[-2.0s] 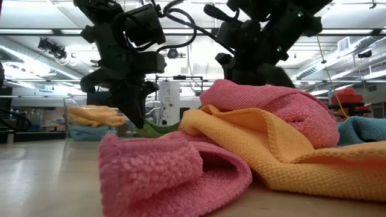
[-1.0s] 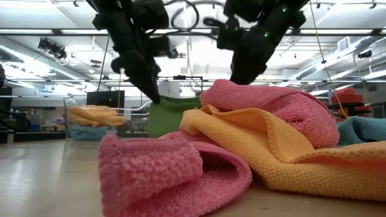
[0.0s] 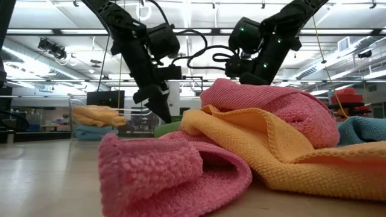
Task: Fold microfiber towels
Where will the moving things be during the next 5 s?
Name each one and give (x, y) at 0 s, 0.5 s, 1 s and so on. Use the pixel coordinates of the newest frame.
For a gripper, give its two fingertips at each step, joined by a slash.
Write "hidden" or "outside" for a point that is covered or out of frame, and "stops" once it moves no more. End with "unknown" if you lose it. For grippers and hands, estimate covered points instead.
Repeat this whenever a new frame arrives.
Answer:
robot's left gripper: (170, 122)/(170, 122) (167, 130)/(166, 131) (170, 115)/(166, 118) (179, 115)/(175, 119) (176, 137)/(170, 139) (173, 139)/(169, 141) (176, 130)/(171, 132) (186, 120)/(184, 122) (181, 140)/(179, 142) stops
robot's right gripper: (237, 119)/(237, 119) (240, 131)/(240, 130) (240, 125)/(241, 124) (231, 124)/(231, 122) (227, 119)/(226, 118) (211, 111)/(210, 111) (223, 120)/(222, 121) (208, 104)/(209, 104) (196, 135)/(197, 134) (205, 130)/(206, 130) (211, 133)/(211, 132)

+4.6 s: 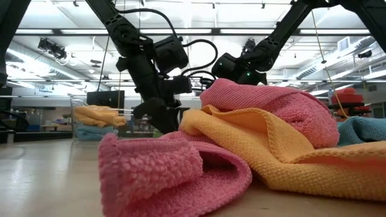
robot's left gripper: (180, 140)/(178, 142) (181, 140)/(178, 142) (182, 139)/(179, 141) (182, 139)/(180, 141) (182, 139)/(180, 141) (181, 140)/(179, 141) (181, 140)/(179, 141) (181, 140)/(179, 141) (181, 134)/(179, 136) (171, 104)/(166, 105) (186, 123)/(179, 129)
robot's right gripper: (208, 132)/(209, 132) (206, 129)/(206, 128) (203, 134)/(204, 134) (206, 137)/(206, 137) (206, 132)/(206, 132) (209, 134)/(209, 133) (215, 115)/(217, 114) (204, 109)/(203, 111) (218, 134)/(218, 135) (222, 138)/(222, 139) (220, 136)/(220, 137)

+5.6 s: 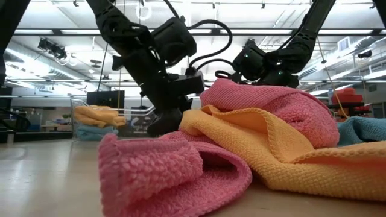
robot's left gripper: (195, 135)/(193, 147) (190, 141)/(189, 145) (190, 125)/(189, 127) (188, 121)/(188, 121) (186, 122)/(186, 122) (187, 119)/(187, 119) (185, 117)/(185, 117) (186, 117)/(186, 117) (184, 118)/(184, 118) (184, 130)/(184, 130) (183, 129)/(183, 130)
robot's right gripper: (219, 136)/(219, 137) (217, 133)/(218, 134) (207, 104)/(207, 104) (208, 119)/(208, 119) (214, 148)/(213, 147) (216, 118)/(214, 119) (211, 116)/(211, 116) (208, 139)/(210, 139) (212, 140)/(213, 140) stops

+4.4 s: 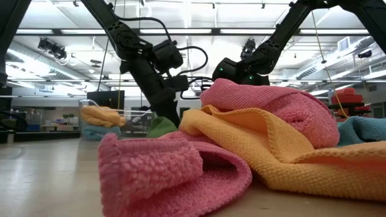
robot's left gripper: (182, 131)/(182, 131) (183, 129)/(183, 130) (185, 117)/(186, 120) (189, 108)/(187, 109) (184, 129)/(184, 131) (184, 132)/(185, 134) (183, 132)/(183, 135) (179, 135)/(179, 137) (176, 131)/(174, 133) (182, 119)/(179, 121) (178, 130)/(173, 140)
robot's right gripper: (212, 140)/(213, 140) (212, 140)/(213, 140) (212, 140)/(213, 140) (212, 140)/(213, 140) (212, 140)/(212, 140) (213, 133)/(214, 133) (203, 107)/(203, 108) (225, 140)/(225, 140) (224, 139)/(224, 139) stops

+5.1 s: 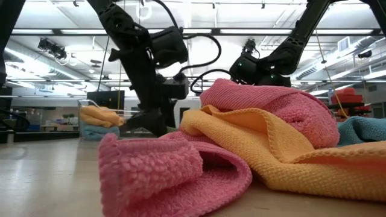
green microfiber towel: (188, 134) (188, 134) (188, 134) (188, 134) (187, 134) (186, 133) (186, 133) (186, 133) (186, 133) (187, 132) (189, 125)
robot's left gripper: (174, 132)/(169, 142) (169, 137)/(166, 142) (168, 138)/(166, 140) (168, 142)/(168, 143) (171, 139)/(171, 143) (173, 112)/(171, 115) (168, 112)/(158, 120) (169, 127)/(153, 139) (171, 136)/(158, 147) (170, 143)/(170, 144) (164, 131)/(164, 131)
robot's right gripper: (222, 138)/(222, 138) (222, 136)/(222, 136) (204, 105)/(204, 106) (212, 114)/(212, 113) (240, 134)/(240, 133) (227, 128)/(227, 127) (229, 126)/(229, 125) (224, 127)/(225, 127) (222, 125)/(222, 125) (219, 99)/(219, 99) (198, 111)/(199, 111)

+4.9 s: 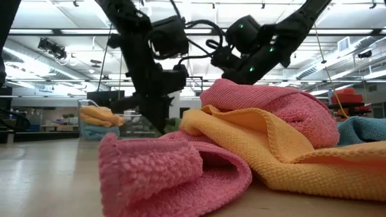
green microfiber towel: (189, 127) (192, 119) (205, 116) (208, 115) (208, 116) (209, 118) (209, 120) hidden hidden hidden hidden
robot's left gripper: (166, 133)/(166, 134) (172, 119)/(171, 119) (193, 114)/(192, 115) (195, 116)/(195, 116) (191, 120)/(190, 121) (188, 121)/(188, 122) (193, 119)/(193, 119) (207, 109)/(207, 110) (215, 106)/(214, 108) (220, 113)/(219, 115) (220, 110)/(220, 119)
robot's right gripper: (203, 109)/(203, 109) (193, 123)/(193, 122) (195, 143)/(196, 143) (197, 128)/(198, 128) (209, 124)/(210, 123) (227, 118)/(229, 117) (240, 136)/(241, 136) (232, 142)/(233, 142) stops

